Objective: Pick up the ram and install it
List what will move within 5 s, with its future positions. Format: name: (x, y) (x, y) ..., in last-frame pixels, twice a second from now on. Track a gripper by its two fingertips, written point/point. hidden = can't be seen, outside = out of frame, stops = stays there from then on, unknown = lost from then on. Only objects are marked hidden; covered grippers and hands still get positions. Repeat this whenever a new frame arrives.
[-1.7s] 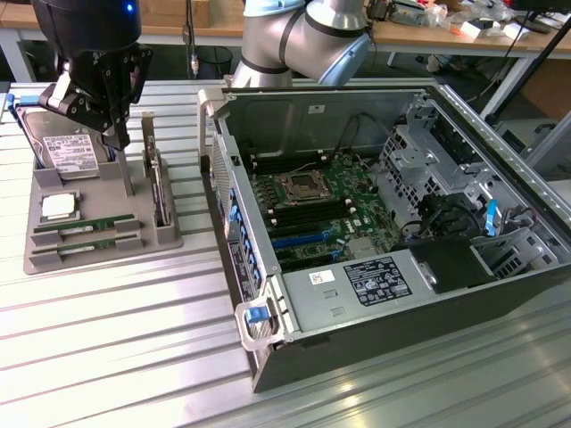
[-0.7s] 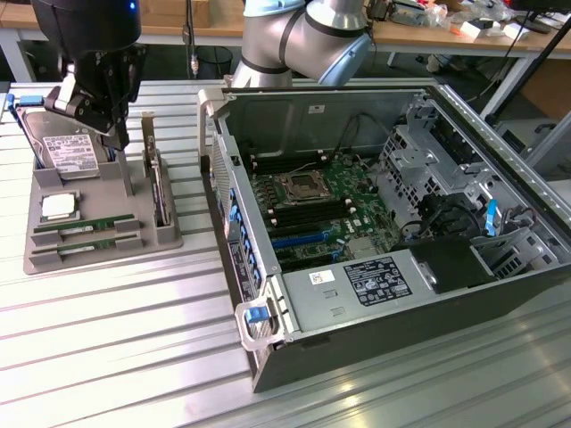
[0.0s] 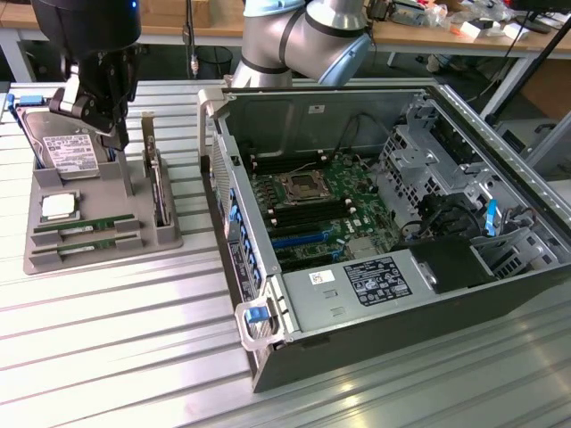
gripper: (117, 145)/(117, 145) (117, 145)/(117, 145) (117, 145)/(116, 146) (116, 146)/(116, 146) (116, 146)/(116, 146) (119, 139)/(114, 154) (119, 138)/(113, 155) (119, 140)/(114, 157) (120, 142)/(115, 159) stops

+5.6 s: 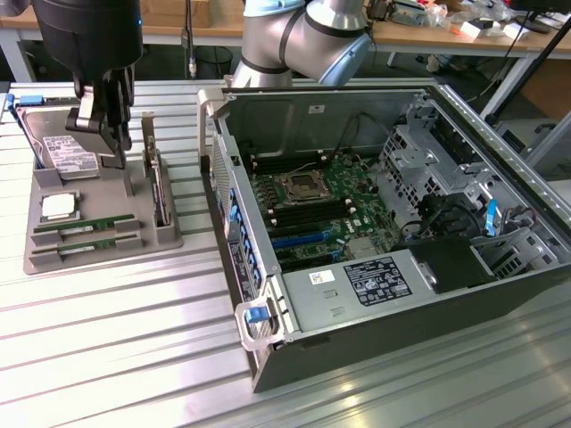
gripper: (121, 149)/(116, 165) (122, 150)/(116, 166) (122, 152)/(117, 168) (122, 153)/(117, 170) (123, 155)/(118, 171) (123, 156)/(118, 173) (123, 157)/(118, 174) (124, 159)/(119, 175) stops

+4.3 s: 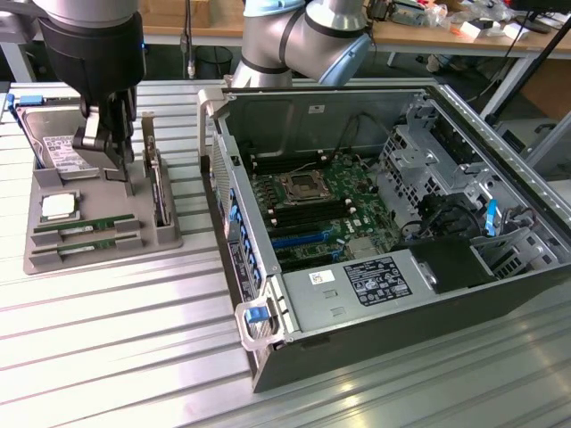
gripper: (124, 161)/(119, 177) (124, 162)/(120, 178) (125, 163)/(120, 179) (125, 164)/(120, 181) (125, 166)/(120, 182) (126, 167)/(121, 183) (126, 169)/(121, 185) (126, 170)/(122, 186) (127, 171)/(122, 188) stops

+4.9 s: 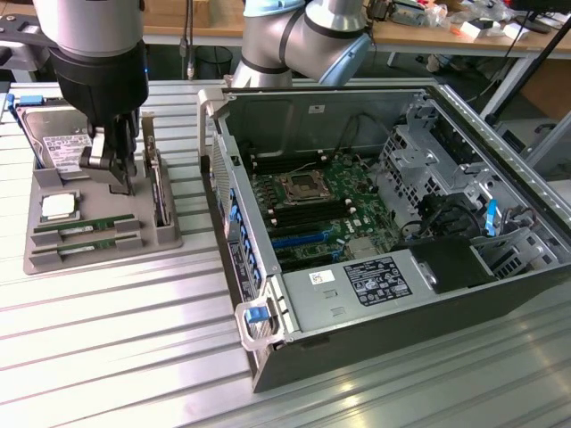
gripper: (127, 174)/(123, 191) (128, 176)/(123, 192) (128, 177)/(123, 193) (128, 179)/(124, 195) (128, 180)/(124, 196) (129, 183)/(125, 199) (130, 185)/(125, 200) stops

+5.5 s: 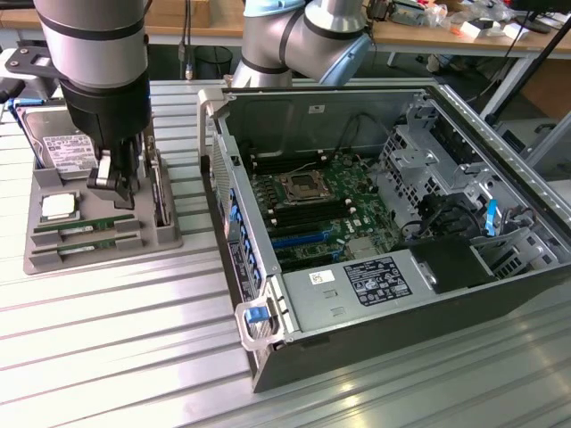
gripper: (131, 190)/(126, 206) (131, 191)/(127, 207) (131, 192)/(127, 208) (132, 194)/(128, 210) (132, 195)/(128, 211) (132, 197)/(128, 213) (130, 198)/(129, 213) (129, 198)/(130, 214) stops

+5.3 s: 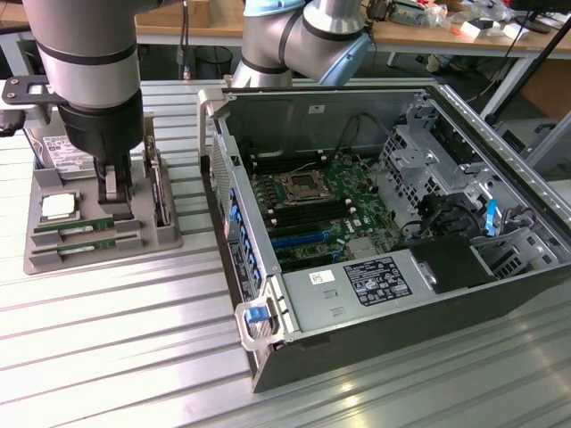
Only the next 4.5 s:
gripper: (123, 201)/(123, 217) (121, 202)/(121, 217) (119, 202)/(120, 218) (118, 203)/(119, 219) (118, 204)/(118, 219) (114, 205)/(114, 221) (107, 207)/(107, 223) (103, 209)/(103, 225) (97, 212)/(97, 228) (94, 214)/(94, 229)

